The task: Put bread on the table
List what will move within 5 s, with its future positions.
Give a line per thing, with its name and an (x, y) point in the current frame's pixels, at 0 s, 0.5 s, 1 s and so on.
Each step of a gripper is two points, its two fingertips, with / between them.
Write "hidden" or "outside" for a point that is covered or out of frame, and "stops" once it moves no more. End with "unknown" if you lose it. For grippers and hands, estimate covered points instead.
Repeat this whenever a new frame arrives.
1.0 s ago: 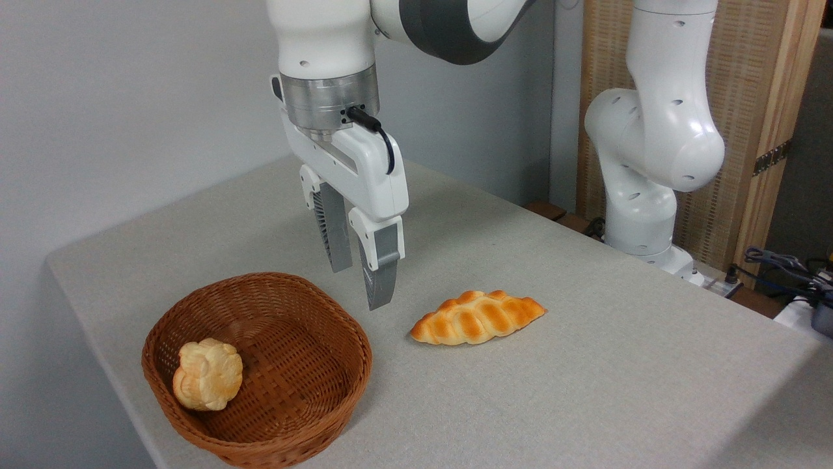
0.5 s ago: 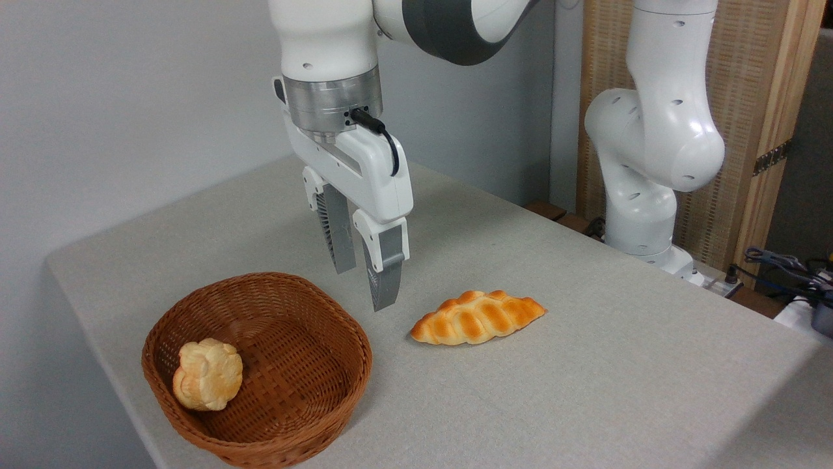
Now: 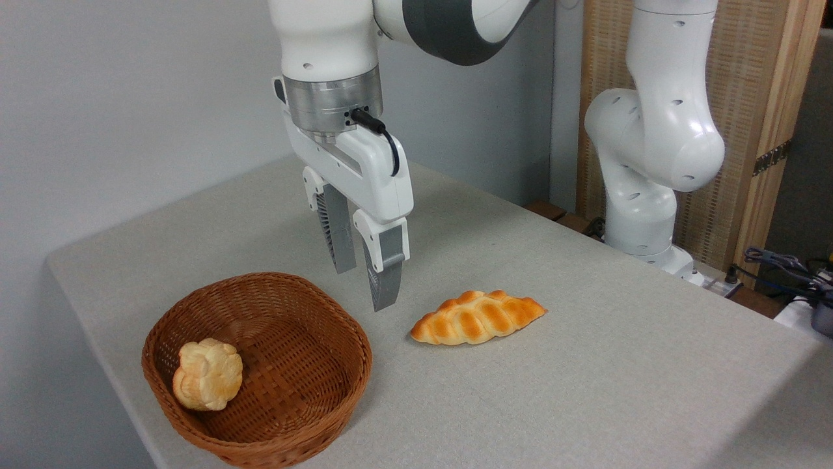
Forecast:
round knotted bread roll: (208, 374) (208, 374) (208, 374) (208, 374) (208, 374) (208, 374) (208, 374) (212, 376) (224, 352) (271, 308) (348, 279)
robot gripper: (346, 270)/(384, 307) (328, 271)/(366, 310) (259, 310)/(307, 345) (209, 336)/(266, 364) (196, 347)/(253, 374) (190, 355)/(246, 383) (184, 363)/(238, 392) (194, 363)/(225, 383) (210, 337)/(233, 356) (256, 292)/(281, 310) (331, 266)/(354, 281)

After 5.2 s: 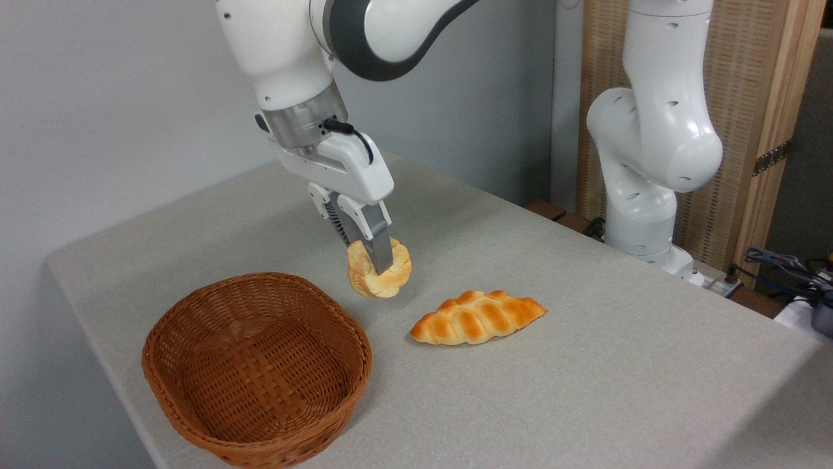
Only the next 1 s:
round knotted bread roll: (379, 267) (387, 270) (398, 281)
robot gripper: (362, 255)/(384, 270) (370, 259)/(392, 274) (366, 259)/(401, 278)

